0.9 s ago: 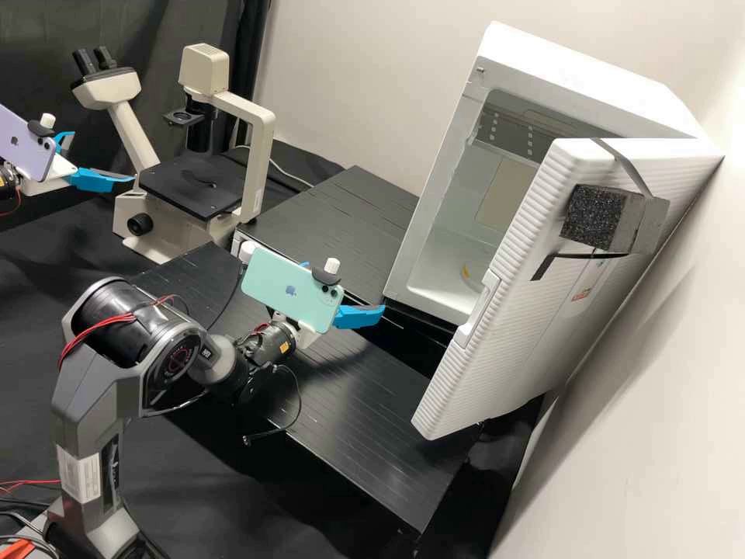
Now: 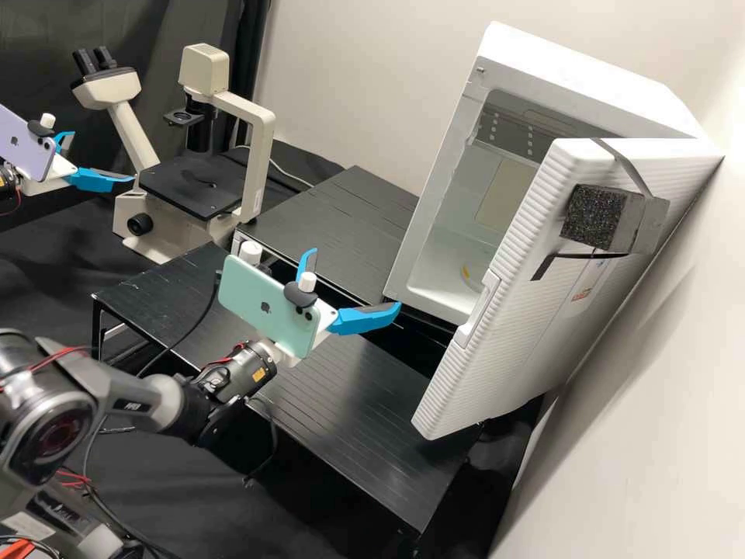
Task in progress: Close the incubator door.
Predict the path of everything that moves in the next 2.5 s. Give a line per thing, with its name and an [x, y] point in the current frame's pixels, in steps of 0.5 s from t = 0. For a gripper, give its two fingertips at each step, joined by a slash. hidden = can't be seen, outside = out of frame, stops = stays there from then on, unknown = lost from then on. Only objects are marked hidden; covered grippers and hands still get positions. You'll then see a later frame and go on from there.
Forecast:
white ribbed incubator door: [559, 281] [559, 281] [559, 281] [557, 278] [549, 254] [543, 230]
right gripper with blue fingers: [315, 248]/[400, 303] [364, 281]/[445, 367] [410, 303]/[484, 398] [425, 297]/[491, 398] [395, 261]/[466, 348] [360, 229]/[441, 300]

